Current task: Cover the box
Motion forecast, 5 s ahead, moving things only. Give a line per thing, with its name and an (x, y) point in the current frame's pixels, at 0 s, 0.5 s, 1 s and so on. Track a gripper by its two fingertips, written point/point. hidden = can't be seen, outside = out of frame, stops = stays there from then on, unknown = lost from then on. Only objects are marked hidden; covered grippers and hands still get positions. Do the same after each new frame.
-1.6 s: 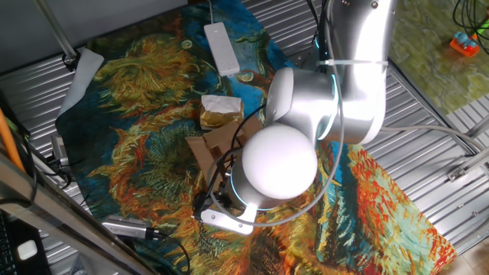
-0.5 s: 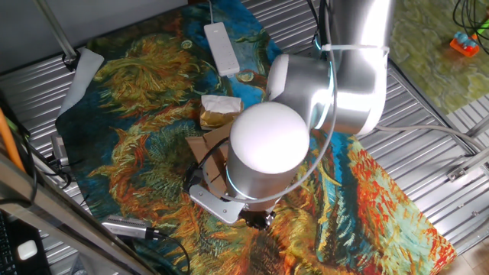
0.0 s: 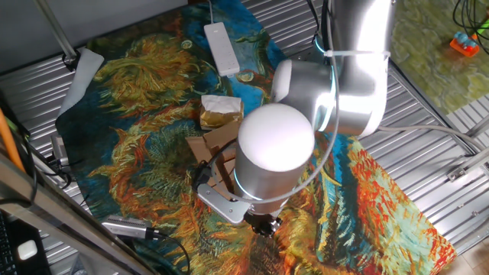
gripper: (259, 230)/(246, 220) (262, 230)/(249, 220) (262, 227)/(249, 218) (262, 223)/(249, 215) (257, 217)/(250, 213) (259, 218)/(250, 212) (263, 224)/(250, 214) (264, 225)/(252, 215) (264, 224)/(251, 215) (259, 218)/(251, 212) (260, 216)/(252, 211)

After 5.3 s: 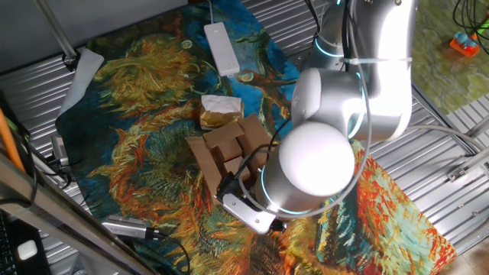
gripper: (264, 222)/(252, 213) (264, 225)/(252, 215) (265, 226)/(252, 216) (267, 230)/(255, 220) (267, 227)/(254, 217) (259, 214)/(253, 209) (256, 206)/(249, 202) stops

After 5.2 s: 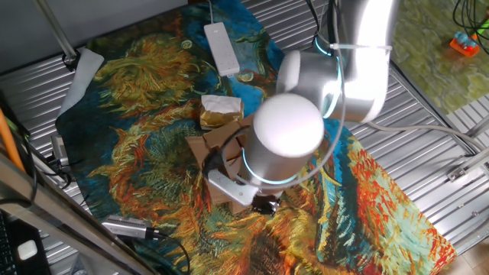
gripper: (253, 208)/(247, 203) (257, 209)/(245, 201) (257, 210)/(244, 201) (255, 209)/(246, 203) (254, 208)/(248, 203) (254, 208)/(248, 204) (254, 208)/(248, 204) (255, 202)/(249, 197) (256, 194)/(251, 189) (252, 191)/(246, 187) (246, 182)/(246, 182)

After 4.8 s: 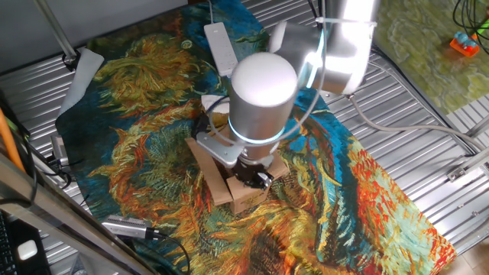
gripper: (249, 187)/(246, 185) (245, 183)/(245, 183) (246, 186)/(245, 185) (249, 188)/(243, 184) (249, 188)/(243, 184) (249, 189)/(243, 185) (247, 188)/(241, 184) (247, 175)/(241, 172) (235, 176)/(235, 176) (226, 175)/(226, 175) (215, 175)/(215, 175)

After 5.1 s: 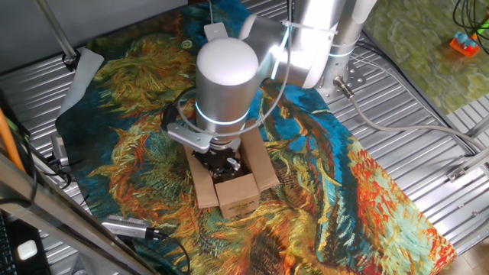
gripper: (215, 174)/(215, 174) (214, 174)/(214, 174) (209, 176)/(209, 176) (206, 177)/(205, 176) (204, 182)/(197, 180) (208, 174)/(201, 172) (214, 168)/(214, 168) (227, 183)/(221, 179) (229, 198)/(224, 193) stops

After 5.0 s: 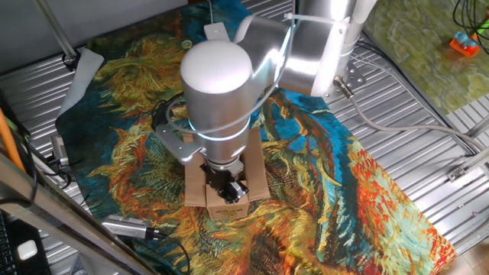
brown cardboard box: (225, 174) (225, 174) (225, 174) (225, 174) (224, 174) (221, 174) (211, 178) (204, 181) stops
gripper: (229, 200)/(223, 194) (225, 178)/(224, 177) (222, 169)/(217, 165) (217, 170)/(212, 165) (214, 166)/(209, 162) (208, 169)/(203, 165) (196, 174)/(190, 171) (194, 179)/(188, 175) (206, 171)/(201, 167) (226, 166)/(221, 162) (238, 165)/(232, 160)

